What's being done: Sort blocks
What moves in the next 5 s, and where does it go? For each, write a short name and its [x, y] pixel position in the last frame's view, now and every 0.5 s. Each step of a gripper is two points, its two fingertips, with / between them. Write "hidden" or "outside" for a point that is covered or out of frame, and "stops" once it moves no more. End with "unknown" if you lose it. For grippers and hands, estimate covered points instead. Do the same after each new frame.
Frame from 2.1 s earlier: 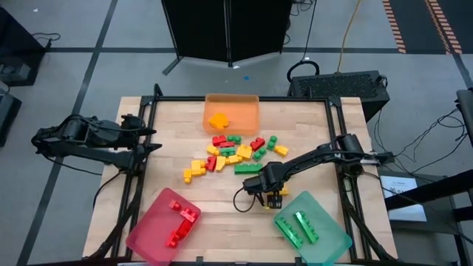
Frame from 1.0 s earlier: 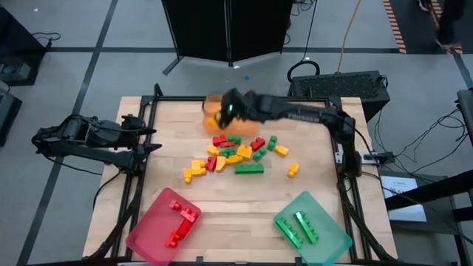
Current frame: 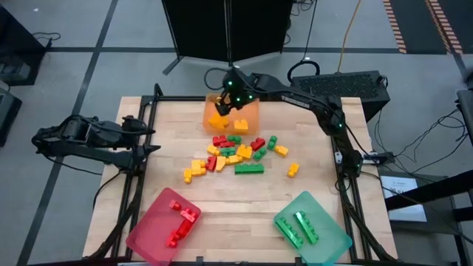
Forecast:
robot's right gripper: [218, 113]/[229, 107] [247, 152]/[259, 139] [287, 149]/[302, 152] [287, 165]/[302, 168] [282, 167]/[296, 171] [284, 168]/[290, 170] [264, 157]/[269, 158] [242, 109]/[247, 110] [231, 107]/[240, 106] [231, 125]/[239, 115] [236, 161]/[238, 148]

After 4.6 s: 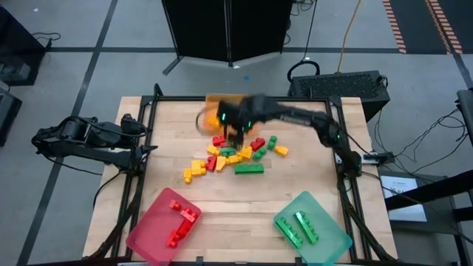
long green block: [249, 168] [249, 168] [249, 168] [249, 168] [250, 168] [245, 167] [272, 179] [299, 196] [312, 212] hidden [321, 220]
robot's right gripper: [233, 137]/[238, 126] [239, 163]/[240, 150] [245, 170]/[245, 158] [243, 171]/[244, 160] [252, 172]/[254, 161] [249, 174]/[250, 167] [275, 182]/[279, 176] [308, 216]/[314, 212] [322, 230]/[329, 227] [305, 225]/[322, 220] [283, 144]/[300, 145]

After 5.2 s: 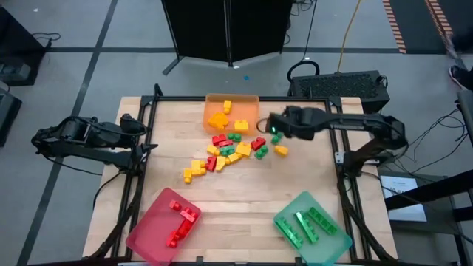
small green block: [277, 137] hidden hidden hidden hidden hidden hidden [313, 257] stops
robot's right gripper: [276, 128]/[292, 131] [270, 136]/[285, 139] [269, 138]/[275, 140] [273, 134]/[278, 135] [298, 186]/[303, 185] [321, 242]/[327, 241] [315, 254]/[326, 252] [293, 228]/[307, 227] [282, 151]/[296, 150] [284, 145]/[294, 137] [279, 153]/[288, 145]

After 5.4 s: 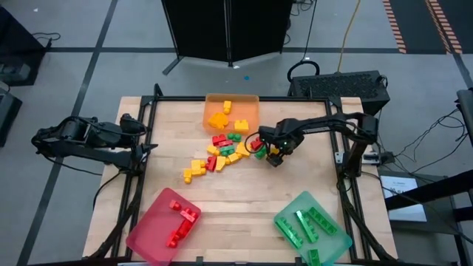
small yellow block: [276, 150] [276, 151] [276, 153] [276, 153] hidden [239, 118] [238, 121] hidden [238, 121] stops
robot's right gripper: [279, 161]/[289, 151] [270, 156]/[280, 146] [271, 159]/[278, 147] [273, 154]/[275, 151] [240, 110]/[244, 108] [235, 119]/[242, 117] [240, 120]/[251, 112] [256, 145]/[266, 136] [258, 152]/[270, 146] [259, 155]/[270, 151] [261, 159]/[266, 157]

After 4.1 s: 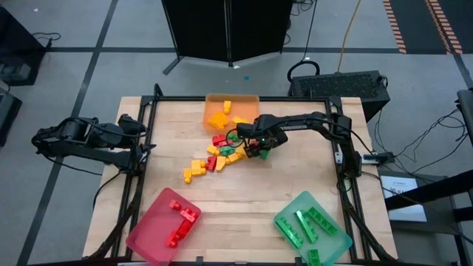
small green block: [265, 153] hidden hidden hidden hidden hidden [290, 218] stops
yellow square block: [243, 149] [243, 149] [243, 149] [243, 149] [243, 149] [243, 149] [243, 149] [243, 150] [240, 145] [236, 133] [231, 120]
small red block: [256, 141] [256, 141] [256, 141] [256, 141] [256, 141] hidden hidden [261, 140] [267, 137] stops
robot's right gripper: [260, 153]/[272, 148] [260, 153]/[268, 151] [262, 163]/[267, 161] [296, 210]/[303, 209] [295, 214]/[314, 211] [259, 178]/[275, 171] [248, 155]/[256, 142] [241, 156]/[245, 142] [247, 156]/[250, 146] [248, 159]/[252, 149] [230, 126]/[237, 116]

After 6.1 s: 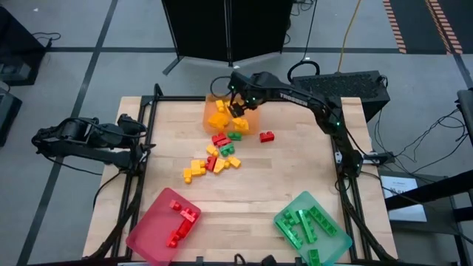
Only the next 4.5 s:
small red block: [267, 137] [267, 137] [267, 137] [267, 137] [266, 137] [264, 137] [260, 139] [220, 162] [181, 187] [184, 205]
robot's right gripper: [240, 112]/[252, 105] [257, 132]/[267, 120] [272, 134]/[279, 121] [265, 144]/[271, 131] [265, 145]/[269, 133] [265, 144]/[268, 135] [265, 146]/[267, 142] [227, 154]/[229, 149] [181, 196]/[181, 190] [186, 215]/[186, 209]

